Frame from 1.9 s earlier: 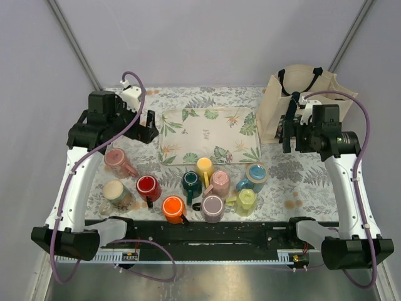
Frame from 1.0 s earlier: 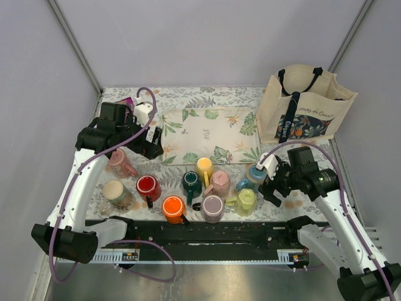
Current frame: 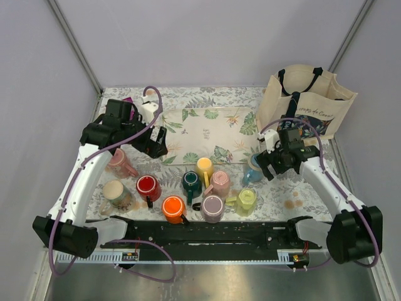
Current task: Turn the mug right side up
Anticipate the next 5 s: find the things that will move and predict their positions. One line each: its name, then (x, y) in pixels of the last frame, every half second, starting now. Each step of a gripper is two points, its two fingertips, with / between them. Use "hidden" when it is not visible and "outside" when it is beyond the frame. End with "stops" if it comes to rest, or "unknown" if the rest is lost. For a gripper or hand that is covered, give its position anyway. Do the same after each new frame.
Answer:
blue butterfly mug: (255, 167) (255, 164) (255, 165) (255, 165) (255, 165) (258, 164) (259, 163) (262, 166) (246, 128) (225, 124) (224, 124)
robot's left gripper: (150, 141)/(167, 151) (150, 141)/(167, 152) (150, 141)/(167, 152) (150, 141)/(167, 152) (150, 141)/(167, 152) (150, 141)/(166, 152) (150, 141)/(166, 152) (151, 141)/(167, 152) (169, 124)/(182, 147) (194, 119)/(202, 142) (210, 112)/(212, 116)
robot's right gripper: (265, 174)/(282, 162) (263, 162)/(282, 156) (256, 166)/(276, 162) (256, 167)/(276, 164) (252, 168)/(272, 166) (265, 171)/(279, 165) (264, 177)/(273, 171) (272, 178)/(275, 176) (255, 142)/(259, 141) (233, 141)/(234, 142) (230, 141)/(230, 143)

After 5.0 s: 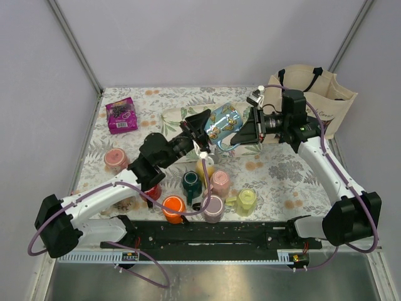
blue butterfly mug: (224, 124) (209, 143) (205, 150) (206, 148) (210, 152) (219, 144) (229, 122) (232, 104) (237, 100) stops
robot's left gripper: (211, 112)/(212, 114) (204, 120)/(206, 123) (199, 136)/(200, 138) (199, 133)/(200, 135) (194, 125)/(205, 135) (162, 110)/(181, 123) (140, 125)/(160, 137) (137, 128)/(158, 140) stops
robot's right gripper: (230, 141)/(230, 143) (232, 127)/(236, 126) (235, 155)/(240, 135) (222, 158)/(224, 144) (219, 151)/(221, 146) (238, 149)/(240, 145) (240, 123)/(243, 121) (237, 112)/(240, 110) (246, 104)/(249, 102) (241, 108)/(244, 106) (242, 114)/(248, 109)

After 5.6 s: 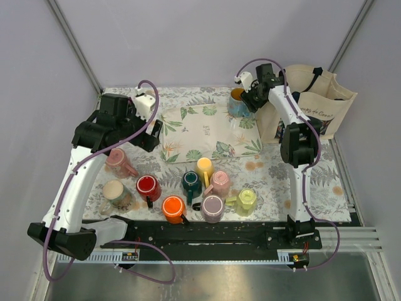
lime green mug: (244, 202) (244, 202) (244, 202) (244, 202) (243, 189) (242, 186) (242, 185) (241, 181) (239, 176) (239, 174) (240, 169)
robot's left gripper: (139, 130)/(158, 142) (140, 133)/(159, 145) (155, 142)/(170, 155) (165, 141)/(179, 153) (165, 139)/(179, 152) (164, 140)/(178, 153) (164, 142)/(178, 155) (164, 141)/(177, 155) (159, 141)/(173, 155) (153, 141)/(168, 155) (151, 142)/(166, 157)
robot's right gripper: (250, 111)/(257, 104) (249, 110)/(258, 102) (247, 156)/(255, 144) (253, 208)/(255, 190) (255, 191)/(262, 177) (259, 175)/(270, 164) (250, 187)/(260, 174) (251, 175)/(264, 163) (250, 170)/(264, 160) (242, 177)/(253, 167) (250, 163)/(265, 155)

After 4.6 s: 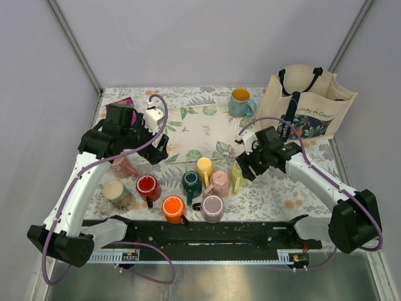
lime green mug: (239, 174) (240, 169) (241, 168) (241, 164) (242, 152) (228, 143) (218, 138) (215, 138) (207, 154) (205, 159) (206, 159)
robot's left gripper: (152, 141)/(168, 155) (152, 142)/(167, 157) (154, 143)/(169, 156) (155, 136)/(170, 149) (160, 135)/(174, 150) (181, 130)/(189, 156) (196, 124)/(203, 145) (206, 126)/(207, 127) (197, 145)/(197, 146) (197, 150)/(197, 151) (201, 146)/(202, 147)
robot's right gripper: (244, 176)/(255, 166) (248, 165)/(263, 157) (241, 179)/(253, 171) (246, 174)/(249, 172) (255, 172)/(258, 171) (233, 159)/(234, 157) (222, 150)/(222, 151) (226, 148)/(225, 149) (241, 132)/(251, 116) (231, 168)/(232, 150) (221, 164)/(222, 151)

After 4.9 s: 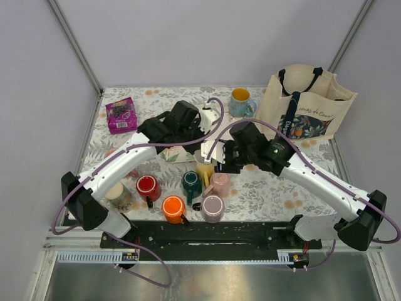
lime green mug: (206, 159) (210, 156) (233, 143) (230, 128) (238, 125) (246, 125) (246, 125) (245, 126) (245, 125) (245, 122) (244, 120)
robot's left gripper: (200, 146)/(201, 147) (198, 139)/(207, 148) (169, 117)/(187, 125) (166, 124)/(183, 136) (165, 124)/(182, 137) (166, 124)/(183, 137) (166, 124)/(183, 136) (166, 126)/(183, 138) (166, 125)/(182, 138) (165, 127)/(181, 139) (163, 130)/(179, 142)
robot's right gripper: (222, 166)/(222, 152) (225, 159)/(225, 155) (245, 146)/(246, 143) (240, 130)/(241, 128) (248, 129)/(249, 125) (256, 131)/(259, 122) (254, 128)/(258, 116) (250, 132)/(252, 125) (248, 126)/(249, 124) (247, 127)/(247, 127) (243, 122)/(243, 122)

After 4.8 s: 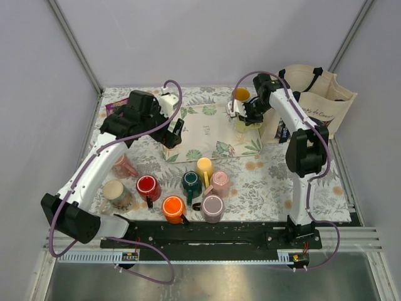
light pink mug: (219, 184) (219, 184) (219, 184) (219, 184) (219, 184) (219, 184) (221, 179) (228, 168) (230, 165) (231, 163) (234, 159)
robot's left gripper: (164, 129)/(181, 141) (161, 129)/(178, 141) (160, 129)/(177, 141) (154, 136)/(170, 150) (153, 146)/(169, 160) (150, 155)/(166, 168) (153, 152)/(170, 163) (152, 151)/(169, 161) (153, 151)/(170, 160) stops
robot's right gripper: (245, 124)/(245, 124) (240, 123)/(240, 123) (241, 124)/(238, 117) (240, 120)/(248, 97) (238, 171)/(247, 151) (224, 185)/(229, 166) (217, 183)/(224, 167) (239, 164)/(252, 152) (231, 177)/(243, 165) (232, 171)/(249, 162) (246, 166)/(264, 159)

